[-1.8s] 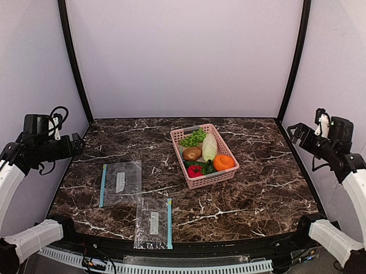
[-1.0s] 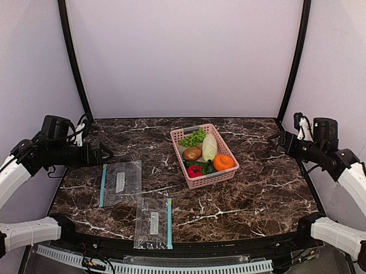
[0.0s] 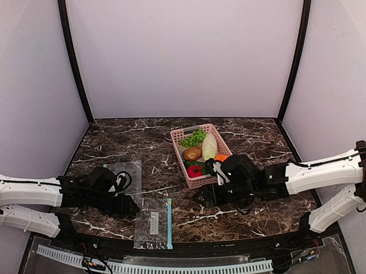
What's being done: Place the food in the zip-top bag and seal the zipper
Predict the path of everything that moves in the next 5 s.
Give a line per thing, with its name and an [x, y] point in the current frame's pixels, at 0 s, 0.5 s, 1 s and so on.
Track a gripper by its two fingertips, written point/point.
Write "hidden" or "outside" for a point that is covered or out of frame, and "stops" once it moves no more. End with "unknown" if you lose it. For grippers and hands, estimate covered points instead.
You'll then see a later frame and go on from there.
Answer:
clear zip-top bag with blue zipper: [153, 223] [153, 223] [153, 223] [155, 224] [158, 213] [162, 192] [165, 178] [165, 173] [165, 172] [166, 171] [169, 171]
robot's left gripper: [128, 211]/[139, 210] [134, 210]/[140, 209] [136, 209]/[141, 208] [139, 209]/[140, 208] [147, 198]/[148, 198] [154, 174]/[154, 174] [158, 158]/[158, 158] [160, 150]/[160, 150] [161, 148]/[161, 148] [161, 147]/[161, 147] [159, 146]/[159, 145]
robot's right gripper: [194, 198]/[208, 195] [190, 194]/[204, 192] [190, 192]/[204, 191] [190, 192]/[205, 190] [190, 188]/[206, 186] [185, 189]/[197, 187] [180, 191]/[188, 189] [177, 186]/[184, 184] [174, 183]/[179, 181] [173, 182]/[176, 180] [176, 178]/[177, 178]

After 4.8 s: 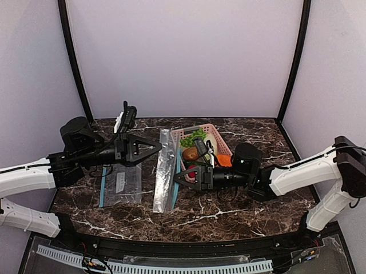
clear zip-top bag with blue zipper: [167, 171] [174, 173] [182, 175] [184, 176] [180, 176] [180, 179] [180, 179] [180, 179] [180, 179] [179, 180] [177, 180]
robot's left gripper: [161, 146]/[161, 146] [152, 151]/[152, 150] [134, 157]/[149, 155] [160, 168]/[176, 166] [166, 170]/[182, 167] [169, 171]/[181, 169] [174, 170]/[177, 169] [175, 169]/[175, 169] [171, 170]/[172, 170] stops
robot's right gripper: [174, 178]/[175, 178] [186, 172]/[186, 172] [199, 170]/[199, 170] [184, 179]/[185, 179] [181, 179]/[182, 178] [178, 182]/[179, 181] [179, 183]/[179, 183] [174, 186]/[181, 183] [177, 179]/[189, 175] [177, 182]/[187, 178] [177, 179]/[184, 176]

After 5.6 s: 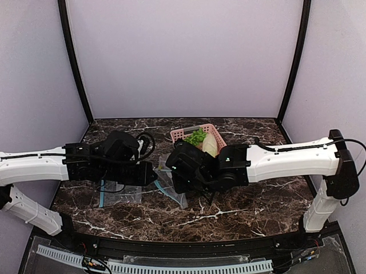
clear zip-top bag with blue zipper: [173, 180] [175, 181] [177, 181] [176, 180] [173, 181] [165, 180] [165, 178] [170, 177] [168, 180] [170, 180] [177, 180]
robot's left gripper: [155, 176]/[155, 176] [156, 182]/[166, 181] [163, 180]/[175, 178] [162, 179]/[174, 178] [161, 183]/[162, 183] [151, 178]/[151, 178] [160, 178]/[160, 178] [167, 177]/[168, 177] [153, 175]/[153, 175] [147, 175]/[147, 175] [153, 173]/[153, 173]
robot's right gripper: [180, 176]/[181, 176] [180, 176]/[180, 176] [175, 178]/[175, 178] [176, 176]/[176, 176] [175, 176]/[175, 176] [183, 178]/[184, 178] [172, 182]/[186, 180] [170, 177]/[188, 175] [183, 177]/[201, 176] [169, 181]/[190, 175] [172, 174]/[192, 167]

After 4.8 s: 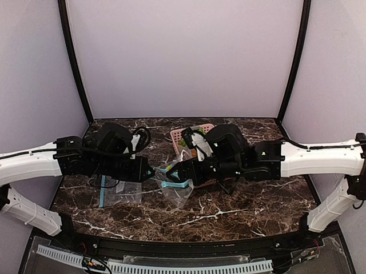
clear zip-top bag with blue zipper: [176, 180] [178, 180] [175, 185] [161, 183] [147, 181] [145, 182] [145, 182] [146, 182] [147, 182] [148, 182] [153, 183]
robot's left gripper: [152, 172]/[152, 172] [156, 171]/[156, 171] [162, 177]/[162, 177] [146, 176]/[146, 176] [131, 176]/[131, 176] [130, 176]/[131, 177] [131, 177]/[131, 177] [131, 177]/[131, 177] [130, 177]/[131, 177] [133, 178]/[133, 178] [137, 177]/[137, 177]
robot's right gripper: [167, 176]/[187, 167] [172, 171]/[193, 164] [168, 166]/[191, 160] [175, 156]/[197, 153] [195, 167]/[214, 166] [186, 161]/[200, 160] [190, 164]/[204, 163] [195, 171]/[209, 169] [188, 173]/[204, 171] [191, 171]/[202, 170] [199, 154]/[209, 154]

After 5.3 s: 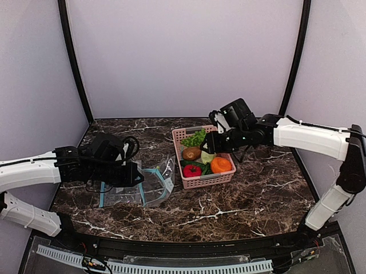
clear zip-top bag with blue zipper: [157, 184] [160, 182] [156, 185] [154, 185] [154, 185] [154, 186] [156, 188] [161, 190] [166, 192] stops
red tomato: [192, 172] [192, 172] [192, 172] [192, 172] [192, 172] [193, 172] [195, 166] [185, 167] [169, 174] [162, 183] [163, 187]
robot's left gripper: [142, 179]/[143, 179] [146, 176]/[146, 176] [142, 180]/[142, 180] [138, 181]/[139, 181] [139, 182]/[139, 182] [140, 183]/[140, 183] [141, 185]/[141, 185] [148, 185]/[148, 185] [153, 185]/[153, 185] stops
robot's right gripper: [201, 148]/[211, 148] [195, 155]/[205, 154] [191, 161]/[204, 155] [188, 165]/[200, 158] [187, 173]/[200, 165] [185, 177]/[198, 168] [188, 171]/[201, 164] [185, 151]/[198, 146] [164, 174]/[176, 168] [158, 181]/[169, 176] [158, 186]/[171, 181]

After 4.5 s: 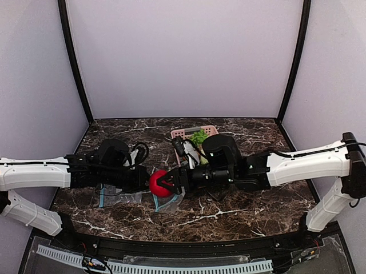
red tomato: [162, 183] [163, 188] [165, 191] [166, 193] [166, 194] [165, 195] [165, 195] [165, 197] [166, 198] [168, 196] [171, 193]
robot's left gripper: [157, 184]/[157, 184] [155, 185]/[156, 185] [154, 187]/[154, 187] [157, 186]/[157, 186] [156, 185]/[156, 185] [155, 184]/[156, 184] [155, 184]/[156, 184] [152, 187]/[152, 187] [148, 193]/[163, 189] [150, 199]/[168, 197] [148, 204]/[167, 203]
robot's right gripper: [158, 182]/[169, 177] [158, 187]/[171, 181] [160, 190]/[174, 183] [158, 194]/[177, 183] [163, 181]/[180, 174] [169, 184]/[181, 179] [170, 182]/[177, 179] [167, 181]/[167, 181] [167, 180]/[168, 180] stops

